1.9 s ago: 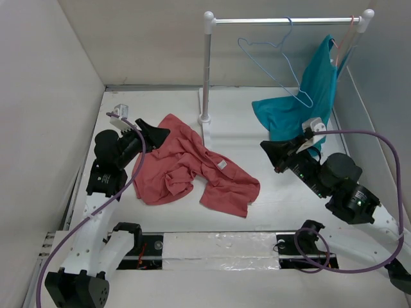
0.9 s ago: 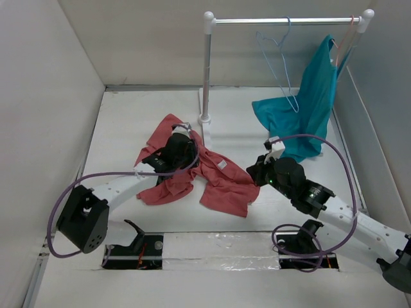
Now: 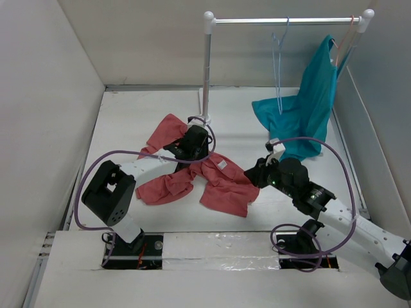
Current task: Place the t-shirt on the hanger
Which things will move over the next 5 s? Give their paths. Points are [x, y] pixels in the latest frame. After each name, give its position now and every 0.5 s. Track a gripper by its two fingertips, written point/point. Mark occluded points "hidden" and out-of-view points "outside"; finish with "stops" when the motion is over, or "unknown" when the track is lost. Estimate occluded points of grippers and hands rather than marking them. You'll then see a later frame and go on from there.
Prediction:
red t-shirt: [189, 171] [190, 171] [192, 172] [192, 173] [193, 175] [193, 176] [193, 176] [194, 176] [194, 176] [197, 178] [199, 181]
robot's left gripper: [199, 151]/[206, 151] [202, 150]/[209, 151] [206, 152]/[208, 152] [197, 154]/[199, 154] [197, 158]/[199, 158] [196, 163]/[198, 163] [195, 163]/[197, 163] [196, 163]/[198, 163] [196, 164]/[198, 164] [205, 160]/[207, 161] [211, 149]/[213, 150]
robot's right gripper: [244, 172]/[246, 171] [242, 173]/[244, 172] [236, 174]/[241, 171] [220, 171]/[224, 169] [205, 171]/[212, 165] [198, 165]/[205, 160] [202, 167]/[206, 163] [196, 167]/[202, 161] [204, 154]/[204, 154] [224, 151]/[224, 151] [232, 145]/[232, 145]

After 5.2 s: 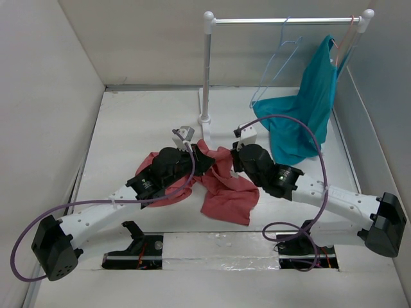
light blue wire hanger: [277, 62] [275, 61] [277, 62] [276, 62] [272, 59] [277, 63] [275, 62] [278, 64] [286, 63] [288, 79] [276, 125]
robot's left gripper: [212, 158]/[214, 159] [221, 158]/[223, 158] [221, 161]/[222, 161] [219, 164]/[220, 165] [218, 164]/[220, 165] [220, 166]/[221, 167] [221, 168]/[223, 169] [221, 168]/[222, 168] [220, 168]/[221, 168] [217, 161]/[219, 161] [213, 143]/[215, 143]
robot's right gripper: [233, 152]/[233, 152] [244, 131]/[244, 131] [279, 51]/[301, 55] [265, 52]/[283, 55] [272, 56]/[285, 58] [273, 64]/[278, 65] [270, 53]/[285, 56] [273, 58]/[275, 58] [282, 58]/[282, 58] [290, 65]/[290, 65] [267, 132]/[267, 132]

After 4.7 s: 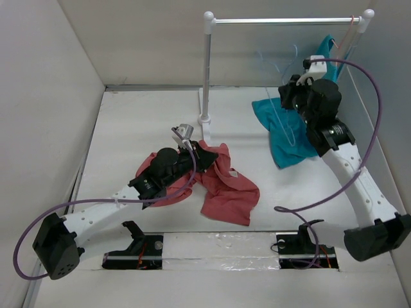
red t-shirt: [201, 182] [205, 178] [207, 178] [207, 178] [208, 175] [203, 174] [197, 167] [196, 161] [202, 155] stops
light blue wire hanger: [282, 96] [271, 150] [265, 168] [258, 167] [259, 158] [238, 157] [224, 153] [225, 151] [237, 151] [243, 152] [244, 154]
robot's left gripper: [215, 153]/[217, 153] [210, 131]/[212, 131] [212, 128]/[214, 128] [214, 130]/[216, 130] [217, 135]/[220, 135] [229, 140]/[231, 140] [231, 137]/[233, 138] [251, 142]/[258, 145] [201, 136]/[212, 137] [197, 135]/[215, 132] [177, 140]/[194, 135]
robot's right gripper: [279, 87]/[279, 87] [275, 159]/[275, 159] [273, 170]/[273, 170] [262, 169]/[262, 169] [251, 154]/[251, 154] [231, 141]/[231, 141] [215, 151]/[215, 151] [222, 148]/[222, 148] [249, 147]/[249, 147] [252, 147]/[252, 147] [256, 149]/[256, 149]

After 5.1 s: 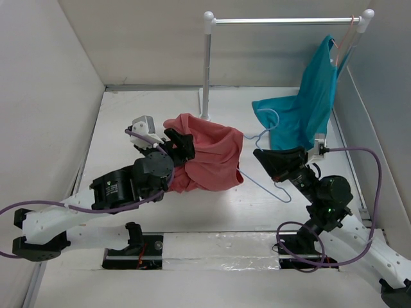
red t-shirt: [203, 153] [200, 155] [191, 145] [229, 179] [231, 177] [226, 162] [220, 146] [209, 138] [209, 131] stops
light blue wire hanger: [244, 155] [244, 155] [250, 162] [259, 154] [259, 147] [256, 137] [253, 126] [245, 117] [248, 112] [252, 110] [252, 111]
robot's left gripper: [172, 140]/[191, 134] [188, 129]/[193, 127] [208, 72]/[211, 71] [219, 93]/[223, 93] [202, 113]/[206, 112] [202, 69]/[206, 68] [206, 73]/[208, 72] [195, 76]/[205, 73] [220, 76]/[226, 76] [228, 95]/[241, 97] [225, 86]/[237, 87]
robot's right gripper: [255, 149]/[255, 149] [255, 149]/[255, 149] [258, 163]/[258, 163] [284, 161]/[284, 161] [284, 147]/[284, 147] [280, 139]/[280, 139] [262, 127]/[262, 127] [253, 113]/[253, 113] [258, 109]/[258, 109] stops

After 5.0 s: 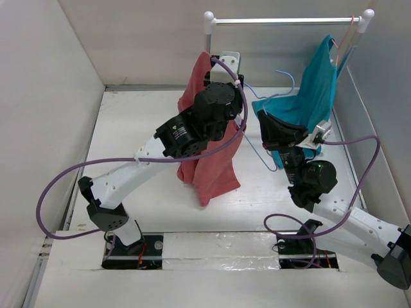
red t-shirt: [210, 131] [211, 131] [217, 129] [219, 129] [222, 128] [221, 133] [216, 137] [207, 134] [204, 136] [201, 135] [198, 133]
light blue wire hanger: [252, 111] [252, 111] [245, 109] [247, 108] [249, 108] [246, 110] [230, 112] [207, 110] [197, 113] [195, 117] [194, 113]
robot's left gripper: [225, 85]/[237, 87] [240, 89]/[243, 90] [257, 108]/[260, 110] [250, 112]/[269, 120] [210, 78]/[228, 75] [233, 81]/[253, 79] [238, 91]/[241, 90] [209, 98]/[211, 98] [203, 103]/[205, 102] [201, 108]/[203, 108] [201, 99]/[202, 98]
robot's right gripper: [259, 110]/[259, 110] [260, 111]/[260, 111] [257, 108]/[257, 108] [260, 107]/[260, 107] [260, 107]/[260, 107] [257, 108]/[257, 108] [237, 115]/[237, 115] [227, 131]/[240, 119] [234, 155]/[241, 148] [224, 155]/[230, 148] [218, 174]/[218, 174]

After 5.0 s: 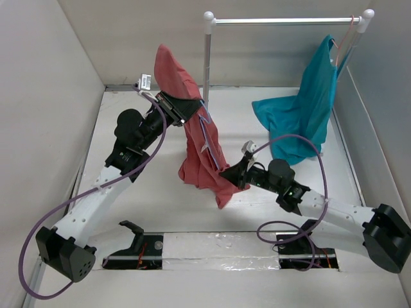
red t-shirt: [198, 133] [195, 132] [199, 153] [202, 171] [202, 173] [202, 174] stops
light blue wire hanger: [195, 113] [191, 108] [193, 129] [194, 155] [193, 158] [195, 159] [203, 160] [210, 160] stops
robot's left gripper: [201, 99]/[202, 99] [198, 94]/[199, 93] [200, 122]/[201, 122] [199, 151]/[200, 151] [198, 154]/[199, 153] [197, 154]/[197, 153] [189, 140]/[197, 136] [177, 132]/[190, 125] [178, 134]/[186, 131] [187, 127]/[190, 127] [184, 124]/[186, 124]
robot's right gripper: [219, 173]/[219, 173] [218, 184]/[218, 184] [199, 173]/[199, 173] [198, 196]/[207, 187] [202, 188]/[205, 186] [197, 182]/[197, 182] [208, 182]/[208, 182] [211, 182]/[211, 182] stops

